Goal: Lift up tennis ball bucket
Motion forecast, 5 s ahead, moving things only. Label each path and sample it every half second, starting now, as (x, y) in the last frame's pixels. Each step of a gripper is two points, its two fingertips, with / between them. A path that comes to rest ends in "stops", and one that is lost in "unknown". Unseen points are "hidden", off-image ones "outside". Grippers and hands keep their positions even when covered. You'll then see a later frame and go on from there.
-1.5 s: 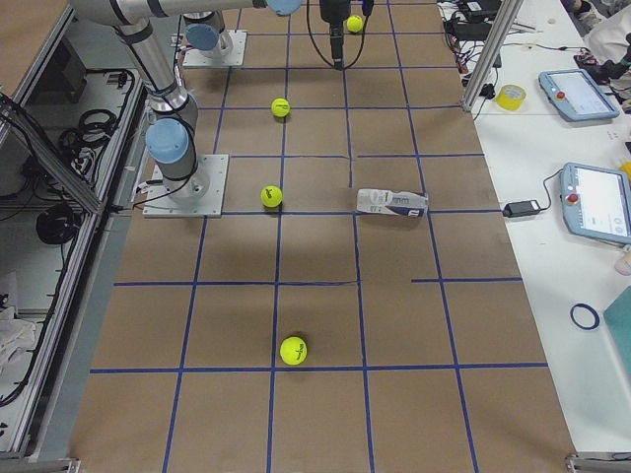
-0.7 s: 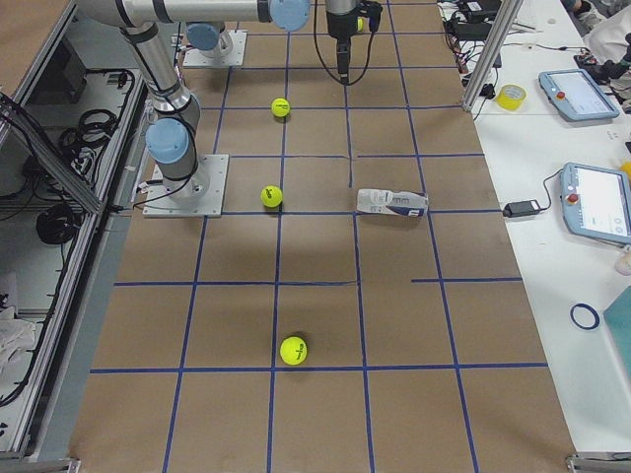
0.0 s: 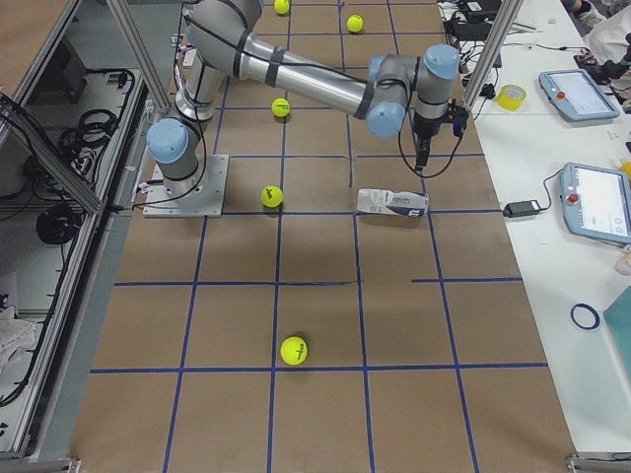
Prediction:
clear tennis ball can with white label: (392, 203) (392, 203) (392, 203) (391, 197) (386, 172) (381, 146) (375, 122) (368, 100) (368, 94) stops
robot's right gripper: (421, 151)/(419, 172) (427, 188)/(426, 210) (420, 198)/(418, 220) (415, 198)/(416, 219) (418, 189)/(421, 206) (409, 134)/(419, 147) (383, 103)/(398, 111) (362, 83)/(379, 83) (353, 80)/(369, 76) (357, 77)/(379, 74) (374, 61)/(397, 65)

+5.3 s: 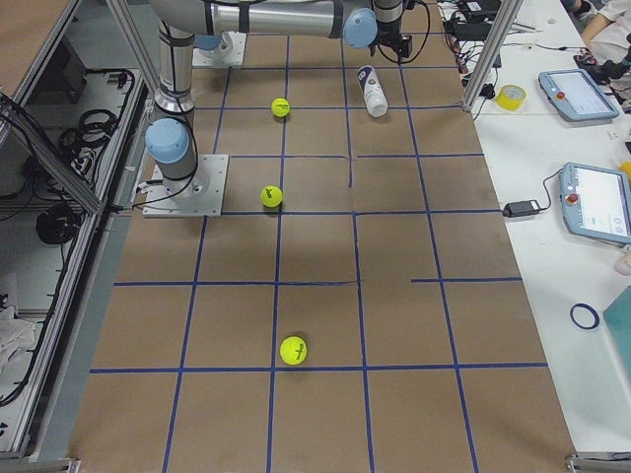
clear tennis ball can with white label: (372, 92) (377, 91) (387, 90) (400, 88) (397, 88) (394, 88) (391, 89) (392, 90) (395, 85) (401, 61) (399, 52)
robot's left gripper: outside outside/(347, 4) (363, 21)/(368, 24) (381, 42)/(388, 42) (397, 45)/(406, 44) (395, 58)/(405, 56) (388, 68)/(398, 66) (387, 71)/(397, 69) (392, 72)/(395, 71) (405, 48)/(406, 48) (409, 24)/(409, 24)
robot's right gripper: (375, 56)/(400, 64) (355, 44)/(374, 63) (357, 47)/(363, 67) (356, 50)/(356, 71) stops

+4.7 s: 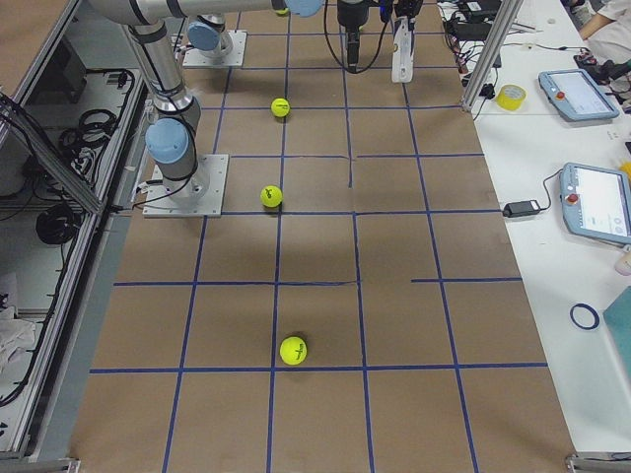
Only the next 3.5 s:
clear tennis ball can with white label: (403, 50) (396, 53) (389, 57) (382, 60) stops
robot's left gripper: (411, 32)/(412, 32) (403, 27)/(403, 27) (394, 38)/(394, 38) (389, 47)/(389, 48) (387, 46)/(387, 52) (383, 21)/(384, 34) outside outside

